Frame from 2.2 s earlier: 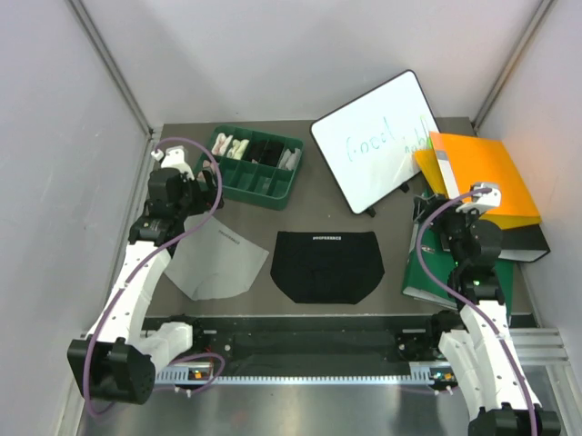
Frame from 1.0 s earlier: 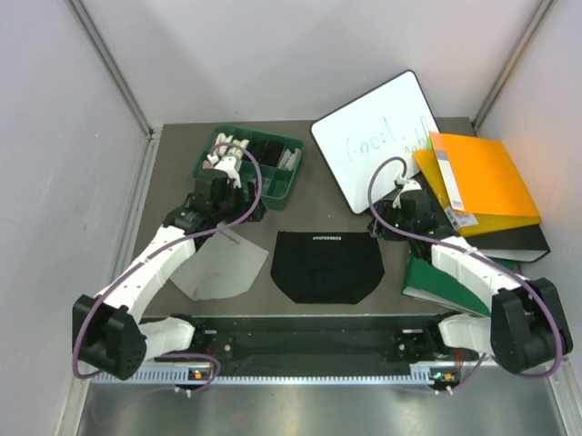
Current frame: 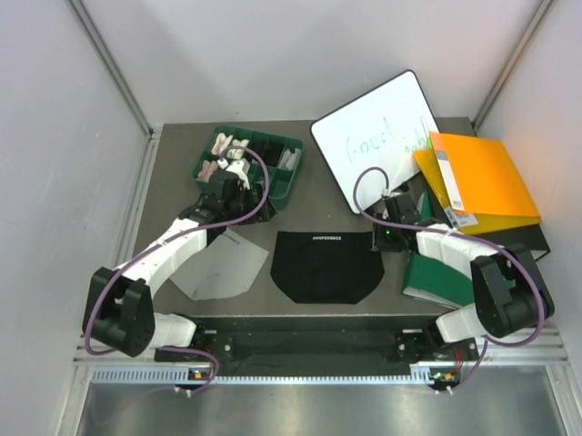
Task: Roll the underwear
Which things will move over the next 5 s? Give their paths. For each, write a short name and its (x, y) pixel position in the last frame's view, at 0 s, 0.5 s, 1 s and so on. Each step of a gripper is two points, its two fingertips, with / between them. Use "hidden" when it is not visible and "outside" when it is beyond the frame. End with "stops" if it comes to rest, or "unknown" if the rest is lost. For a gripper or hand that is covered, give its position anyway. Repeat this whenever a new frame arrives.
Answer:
left gripper: (272, 217)/(264, 192) (273, 219)/(265, 194) (276, 225)/(269, 202) (286, 237)/(279, 219) (288, 234)/(282, 218) (290, 235)/(286, 221) (293, 236)/(290, 224) (294, 239)/(292, 230) (293, 239)/(292, 232) stops
right gripper: (373, 251)/(375, 230) (373, 247)/(374, 230) (374, 239)/(374, 228) (372, 236)/(372, 224) (369, 232)/(370, 214) (364, 235)/(367, 213) (358, 238)/(362, 216) (353, 241)/(359, 218) (349, 245)/(355, 221) (346, 249)/(350, 225) (341, 251)/(347, 227)

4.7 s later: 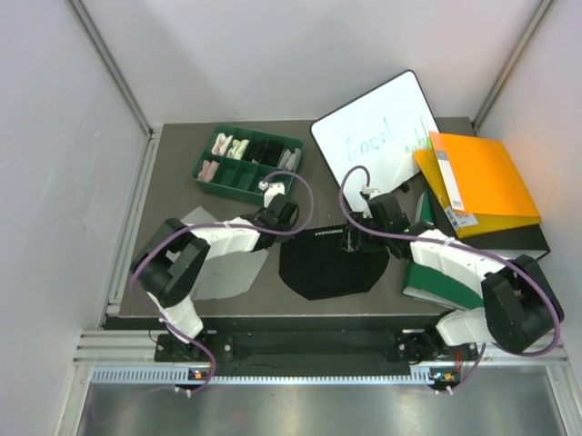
black underwear: (333, 260) (335, 261) (337, 262) (342, 261) stops
left gripper: (292, 239)/(292, 233) (295, 241)/(295, 236) (298, 243)/(297, 239) (314, 235)/(313, 230) (320, 231)/(318, 227) (320, 231)/(318, 226) (320, 231)/(318, 226) (320, 231)/(318, 226) (320, 231)/(318, 226) (320, 231)/(318, 227) (326, 229)/(324, 225)
right gripper: (344, 251)/(348, 226) (339, 252)/(346, 228) (334, 253)/(343, 231) (334, 255)/(343, 234) (327, 257)/(340, 237) (320, 260)/(334, 239) (318, 260)/(331, 238) (316, 260)/(328, 238) (316, 261)/(328, 240) (319, 262)/(329, 241) (330, 259)/(339, 239)

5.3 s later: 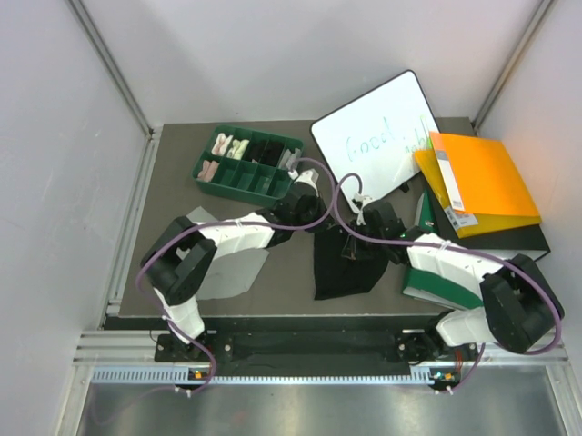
black underwear: (349, 259) (352, 258) (354, 257) (356, 256) (361, 254) (364, 253) stops
left gripper: (334, 226)/(332, 222) (341, 223)/(340, 219) (350, 222)/(348, 217) (356, 227)/(355, 219) (352, 236)/(348, 221) (348, 256)/(345, 229) (349, 269)/(345, 242) (348, 276)/(346, 255) (346, 281)/(346, 267) (349, 282)/(351, 273) (364, 280)/(366, 273)
right gripper: (343, 256)/(350, 236) (354, 257)/(360, 237) (361, 259)/(366, 239) (367, 254)/(370, 235) (376, 247)/(377, 232) (379, 243)/(379, 230) (379, 242)/(379, 229) (379, 242)/(379, 229) (379, 242)/(379, 229) (379, 242)/(379, 229) (381, 235)/(380, 223)

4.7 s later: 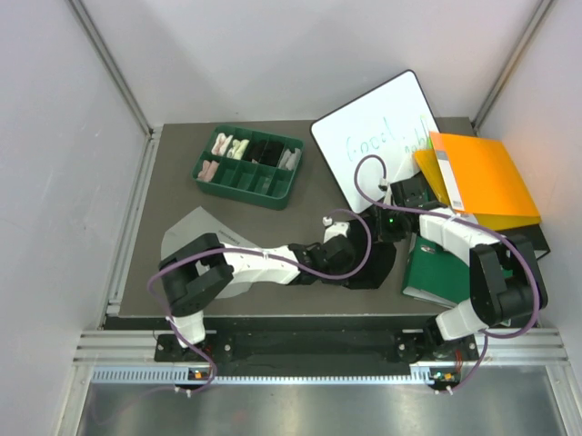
black underwear: (366, 251) (367, 250) (367, 248) (368, 248) (368, 248) (368, 248) (368, 248) (368, 248) (358, 251) (348, 254) (343, 253)
left gripper: (352, 282)/(354, 274) (371, 280)/(373, 273) (384, 279)/(386, 272) (374, 271)/(376, 257) (345, 249)/(344, 227) (333, 238)/(331, 216) (338, 235)/(336, 220) (343, 233)/(341, 224) (327, 242)/(326, 235) (311, 251)/(311, 245) (307, 252)/(307, 247)
right gripper: (379, 242)/(379, 229) (381, 232)/(380, 220) (383, 224)/(381, 214) (383, 223)/(381, 213) (384, 226)/(382, 216) (385, 228)/(382, 219) (385, 228)/(382, 219) (385, 228)/(382, 219) (374, 232)/(372, 223) (364, 236)/(362, 228) (360, 235)/(359, 221)

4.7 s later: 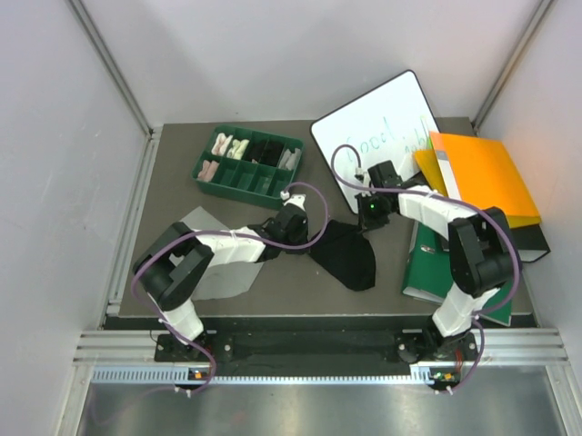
black underwear: (346, 253) (341, 253) (336, 252) (332, 252) (329, 252) (329, 252) (329, 252) (329, 253) (329, 254) (324, 257) (316, 261)
left gripper: (309, 253)/(309, 247) (305, 252)/(305, 247) (301, 251)/(302, 246) (298, 248)/(299, 243) (296, 246)/(297, 241) (296, 246)/(297, 241) (296, 246)/(297, 241) (297, 246)/(298, 241) (297, 246)/(298, 241) (292, 253)/(292, 245) (283, 265)/(282, 252)
right gripper: (361, 233)/(359, 224) (359, 236)/(359, 218) (355, 242)/(358, 215) (342, 263)/(352, 234) (332, 280)/(346, 250) (333, 284)/(346, 254) (337, 287)/(349, 260) (341, 290)/(351, 267) (345, 293)/(354, 273) stops

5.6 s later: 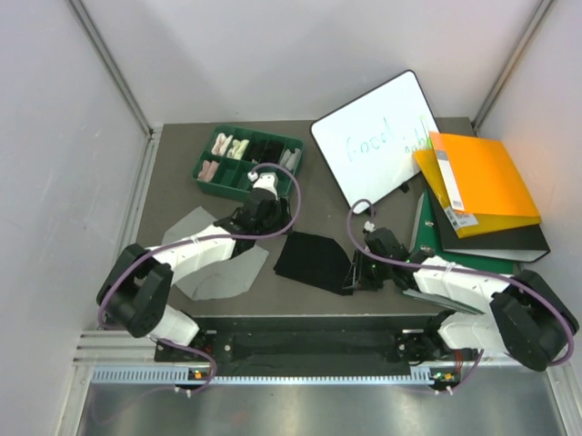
black underwear: (314, 262) (317, 252) (320, 247) (320, 248) (321, 250) (323, 256) (325, 262) (327, 260) (328, 253) stops
left gripper: (291, 233)/(289, 210) (300, 233)/(300, 212) (300, 232)/(302, 212) (293, 237)/(296, 223) (288, 244)/(292, 233) (292, 255)/(291, 239) (296, 266)/(290, 246) (301, 270)/(292, 247) (309, 268)/(297, 244) (313, 267)/(300, 244) (315, 267)/(302, 247)
right gripper: (345, 289)/(351, 272) (355, 259)/(355, 245) (360, 243)/(357, 229) (356, 244)/(355, 221) (353, 246)/(355, 218) (350, 253)/(356, 226) (348, 260)/(356, 234) (347, 256)/(356, 234) (349, 243)/(354, 228) (350, 236)/(353, 224) (350, 236)/(353, 224)

